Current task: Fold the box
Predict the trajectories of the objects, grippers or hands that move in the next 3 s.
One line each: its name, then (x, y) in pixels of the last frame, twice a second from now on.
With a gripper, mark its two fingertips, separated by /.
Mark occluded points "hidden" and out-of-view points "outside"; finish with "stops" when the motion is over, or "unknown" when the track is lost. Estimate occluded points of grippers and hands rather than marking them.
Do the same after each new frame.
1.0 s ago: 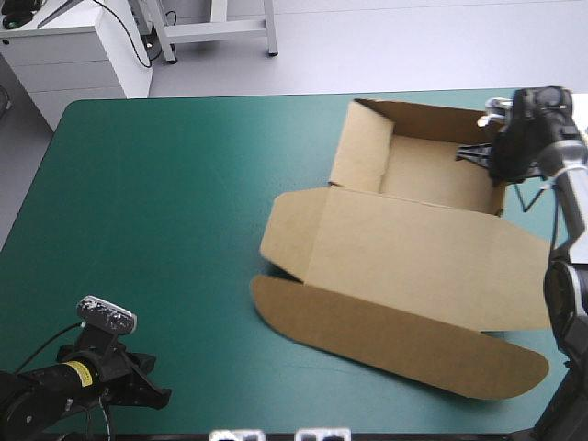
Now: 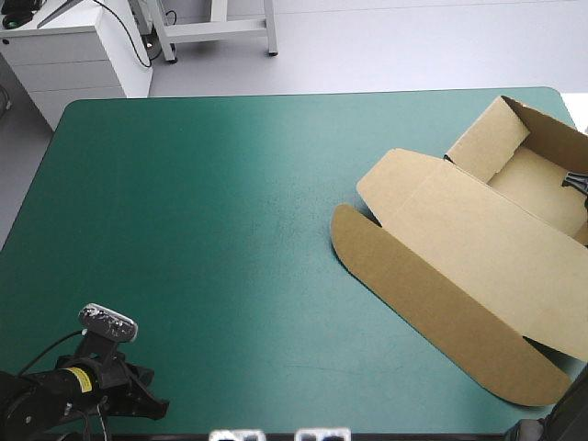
left gripper: (153, 372)/(168, 403) (151, 376)/(167, 407) (152, 370)/(167, 406) (152, 361)/(165, 403) (149, 360)/(160, 409) (144, 366)/(152, 423) (141, 369)/(148, 431)
right gripper: (562, 185)/(568, 175) outside (521, 181)/(527, 171) (495, 246)/(512, 234) (467, 322)/(494, 304) (460, 353)/(486, 329) (456, 370)/(481, 343)

